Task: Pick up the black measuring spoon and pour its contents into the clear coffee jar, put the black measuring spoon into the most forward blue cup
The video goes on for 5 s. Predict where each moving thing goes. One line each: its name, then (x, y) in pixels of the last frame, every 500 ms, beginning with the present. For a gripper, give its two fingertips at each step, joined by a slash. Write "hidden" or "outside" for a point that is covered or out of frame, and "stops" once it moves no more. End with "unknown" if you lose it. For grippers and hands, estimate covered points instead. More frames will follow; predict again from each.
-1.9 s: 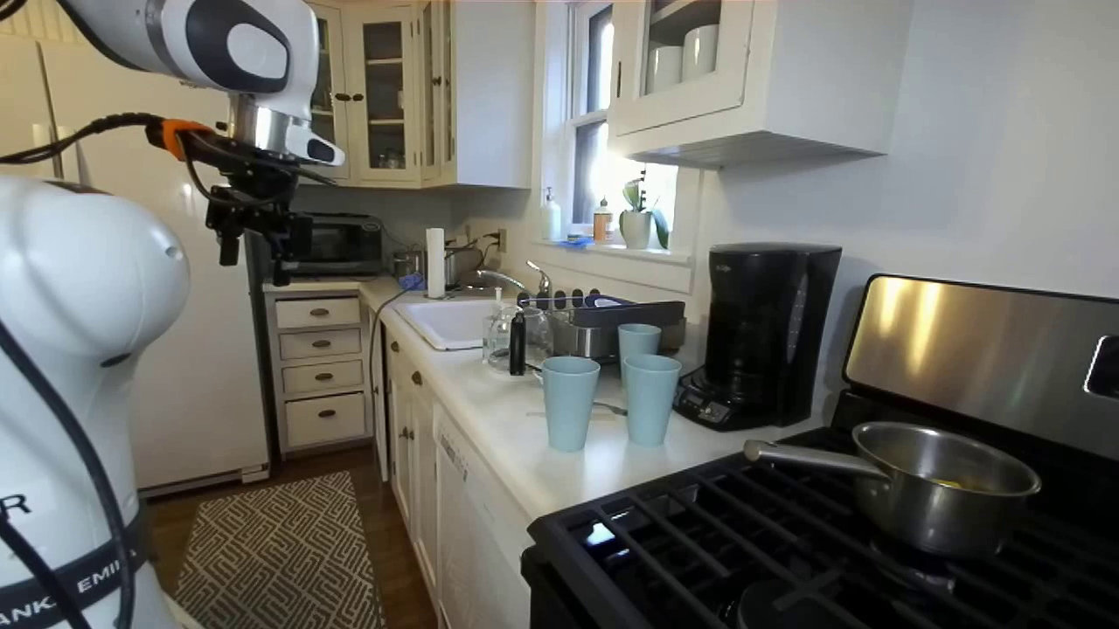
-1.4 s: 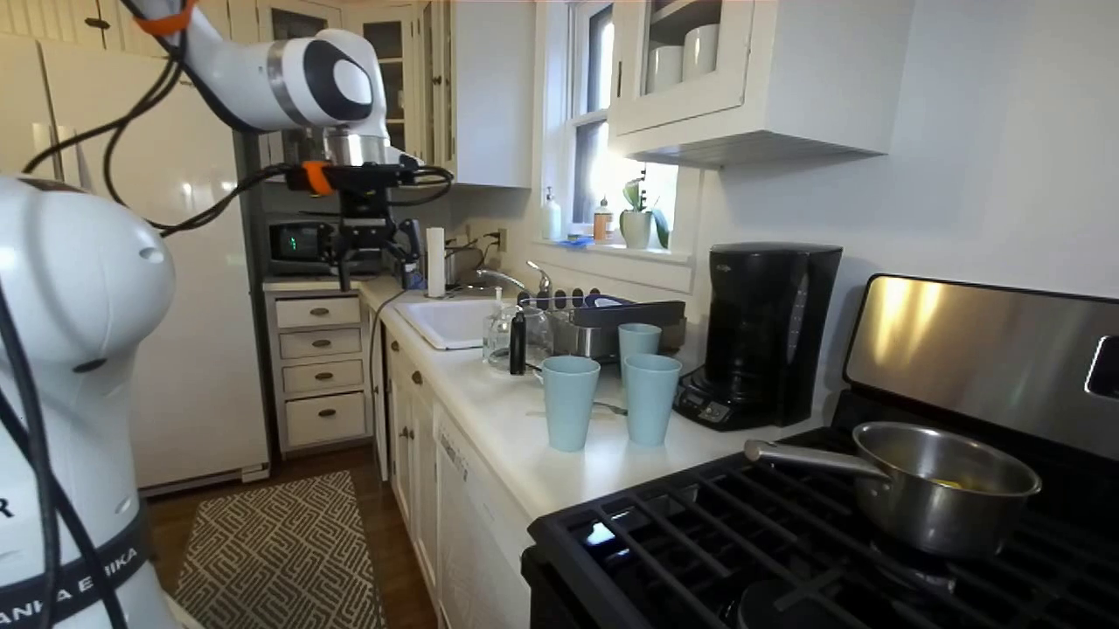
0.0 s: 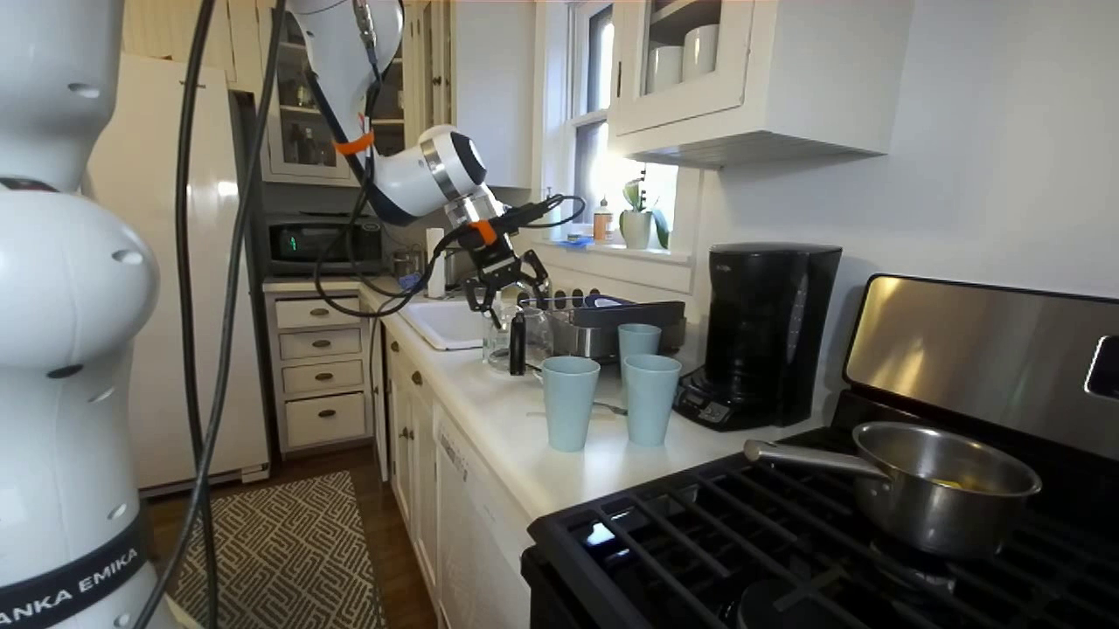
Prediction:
gripper: (542, 305)/(502, 326) (554, 333)/(515, 354) (578, 342)/(542, 366) (590, 358)/(568, 375) (596, 367)/(582, 379) (593, 377)/(592, 378) (588, 342)/(586, 344) (552, 282)/(550, 283) (494, 281)/(492, 282) (482, 295)/(480, 295) (489, 294)/(487, 293)

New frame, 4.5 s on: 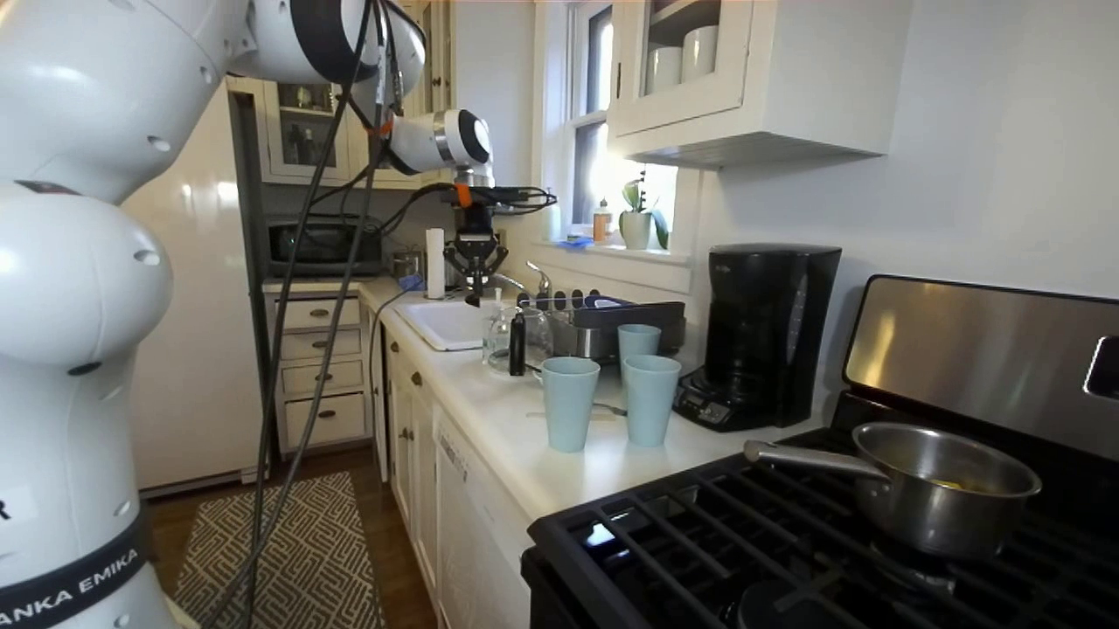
black measuring spoon: (474, 297) (479, 294) (484, 293) (482, 300) (480, 293) (491, 292) (506, 297) (509, 301) (508, 304) stops
gripper: (482, 295)/(480, 295) (489, 294)/(488, 293) (488, 295)/(486, 294) (482, 302)/(480, 302) (475, 291)/(473, 290) (484, 296)/(483, 295) (497, 300)/(496, 300) (500, 303)/(499, 303) (496, 314)/(495, 313) stops

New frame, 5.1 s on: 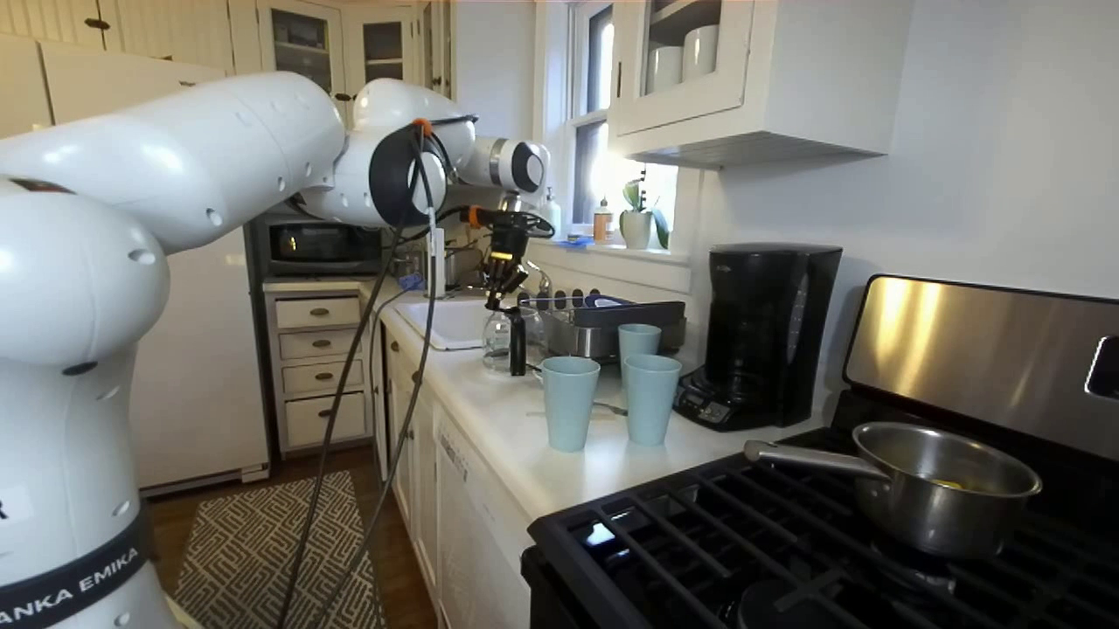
black measuring spoon: (504, 309) (511, 305) (514, 301) (516, 281) (509, 252) (564, 229) (577, 240) (571, 265) (565, 288) (557, 303) (552, 320)
gripper: (494, 310)/(492, 310) (503, 305)/(502, 305) (508, 300)/(506, 301) (510, 283)/(509, 284) (497, 250)/(496, 251) (555, 226)/(554, 227) (562, 229)/(561, 231) (550, 257)/(549, 259) (539, 280)/(538, 282) (527, 288)/(526, 290) (529, 301)/(528, 303)

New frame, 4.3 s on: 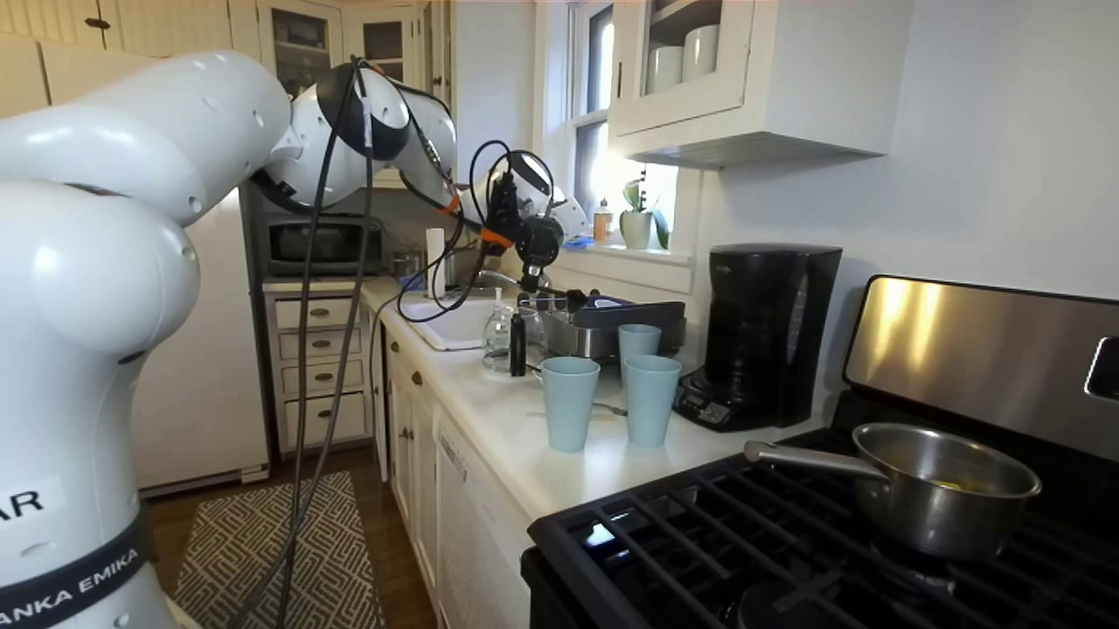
black measuring spoon: (559, 295) (555, 312) (550, 329) (546, 346) (553, 353) (558, 356) hidden hidden hidden hidden hidden
gripper: (531, 284)/(531, 286) (526, 295)/(526, 296) (526, 310)/(526, 312) (519, 330)/(518, 331) (530, 336)/(529, 338) (534, 342)/(533, 343) (540, 350)/(536, 353) (558, 336)/(543, 346) (559, 322)/(540, 330) (569, 309)/(539, 311) (555, 287)/(516, 290)

